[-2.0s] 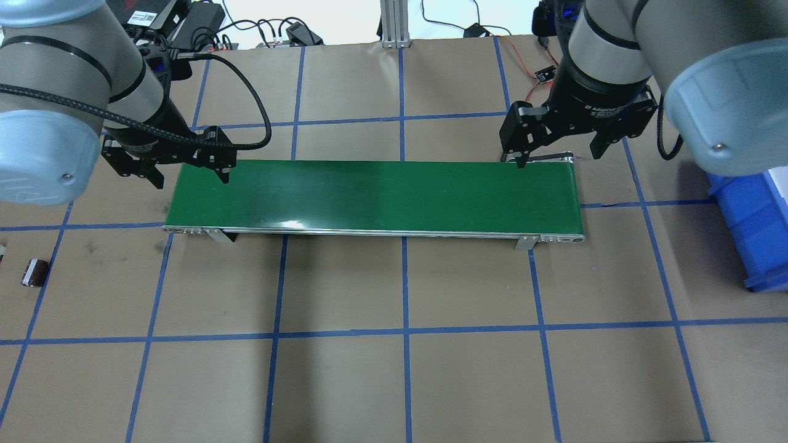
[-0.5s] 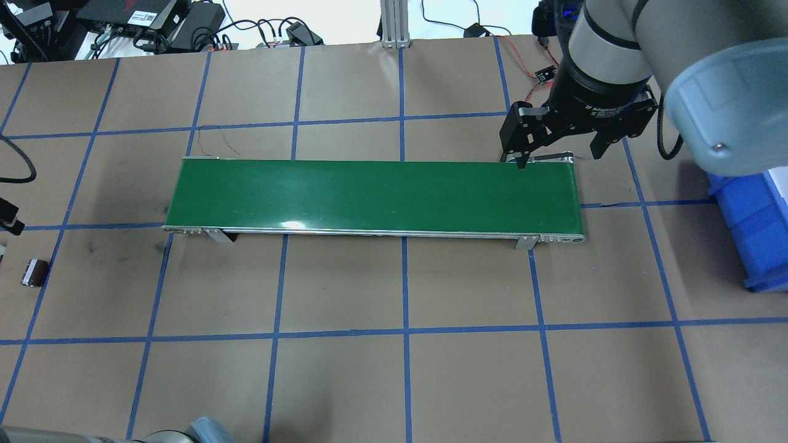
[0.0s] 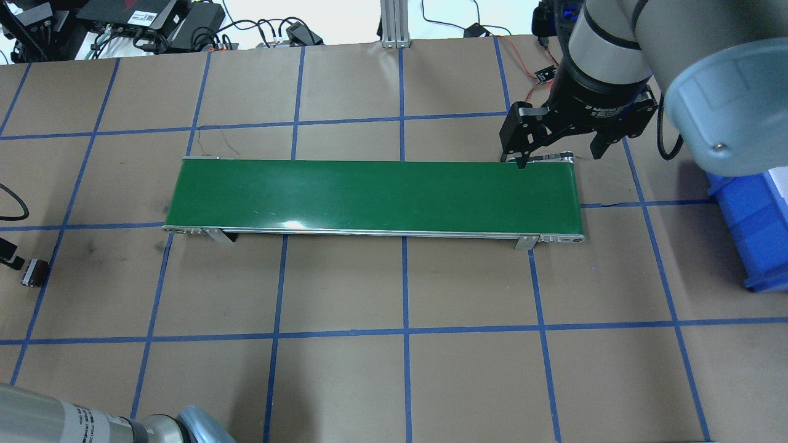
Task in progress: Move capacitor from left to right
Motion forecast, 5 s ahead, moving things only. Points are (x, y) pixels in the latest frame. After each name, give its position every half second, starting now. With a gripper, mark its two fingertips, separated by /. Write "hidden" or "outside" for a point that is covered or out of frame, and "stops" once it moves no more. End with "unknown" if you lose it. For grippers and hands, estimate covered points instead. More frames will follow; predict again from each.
black cylindrical capacitor: (34, 273) (34, 273) (34, 273) (34, 272) (33, 225) (131, 170) (174, 181) (198, 188) (217, 187) (238, 187) (256, 188)
robot's left gripper: outside/(16, 265) outside/(36, 272) (10, 284)/(50, 275) (25, 282)/(40, 278) (22, 231)/(39, 231) (126, 174)/(142, 175) (174, 183)/(189, 183) (183, 194)/(199, 193) (157, 189)/(201, 183) (128, 181)/(181, 177) (103, 189)/(162, 184)

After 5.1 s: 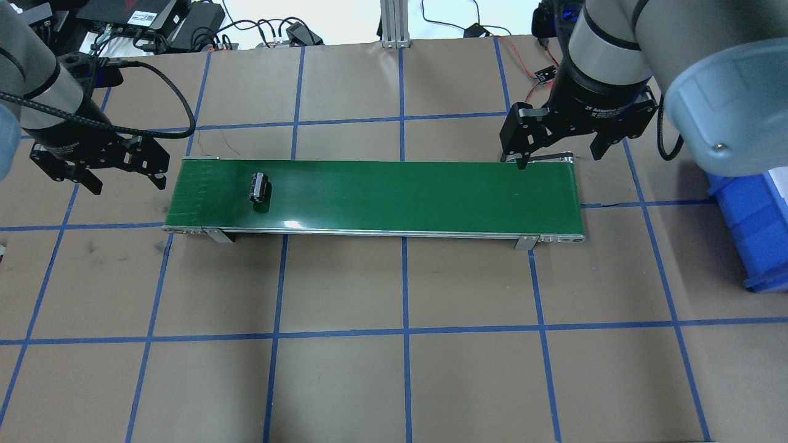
black cylindrical capacitor: (259, 188) (285, 188) (307, 188) (327, 188) (350, 189) (371, 190) (391, 190) (412, 190) (432, 190) (453, 191) (472, 191)
robot's left gripper: (102, 189)/(161, 184) (91, 190)/(152, 186) (88, 189)/(150, 186) (84, 185)/(147, 182) (81, 183)/(145, 180) (90, 183)/(154, 180) (93, 184)/(157, 182) stops
robot's right gripper: (522, 162)/(591, 154) (520, 163)/(588, 154) (504, 164)/(566, 156) (484, 165)/(536, 160) (484, 173)/(532, 171) (487, 179)/(534, 179) (488, 181)/(535, 181) (488, 179)/(534, 180) (488, 180)/(534, 180) (486, 179)/(532, 181) (482, 179)/(528, 182)

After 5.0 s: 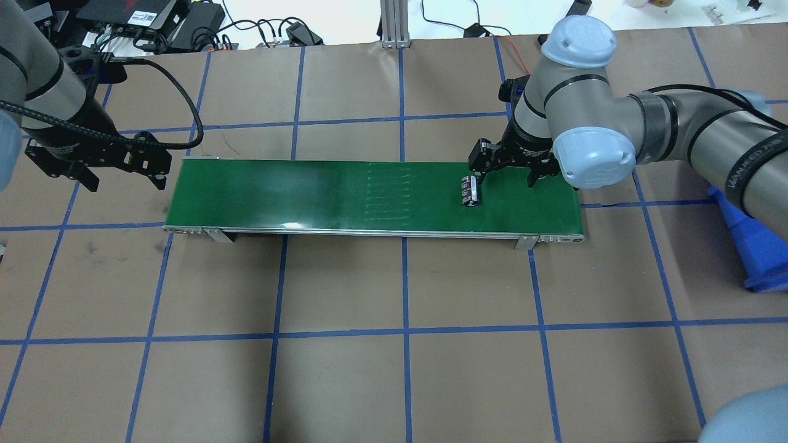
black cylindrical capacitor: (470, 191) (491, 191) (511, 191) (522, 186) (577, 157) (670, 137) hidden hidden (784, 190) stops
robot's right gripper: (482, 179)/(528, 182) (482, 181)/(526, 185) (492, 188)/(525, 189) (506, 193)/(522, 192) (555, 151)/(573, 150) (700, 135)/(720, 131) outside outside (784, 194)/outside outside outside

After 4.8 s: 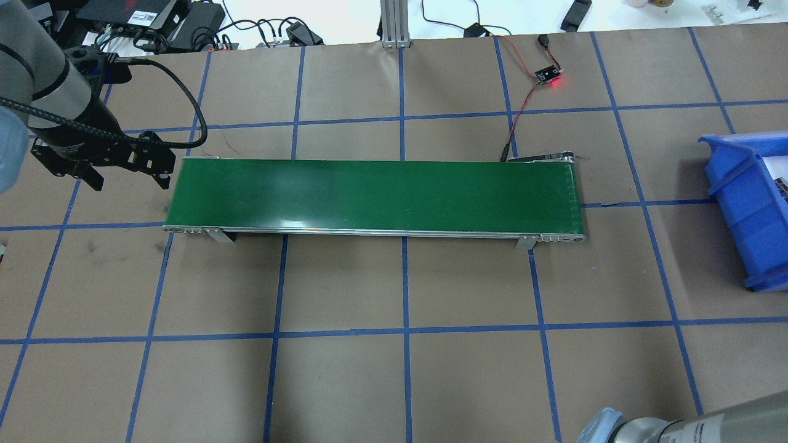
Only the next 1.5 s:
robot's left gripper: (103, 186)/(164, 184) (106, 185)/(167, 184) (150, 181)/(208, 180) (164, 182)/(221, 183)
robot's right gripper: outside (766, 141)/outside (654, 124)/(718, 108) (557, 139)/(623, 124)

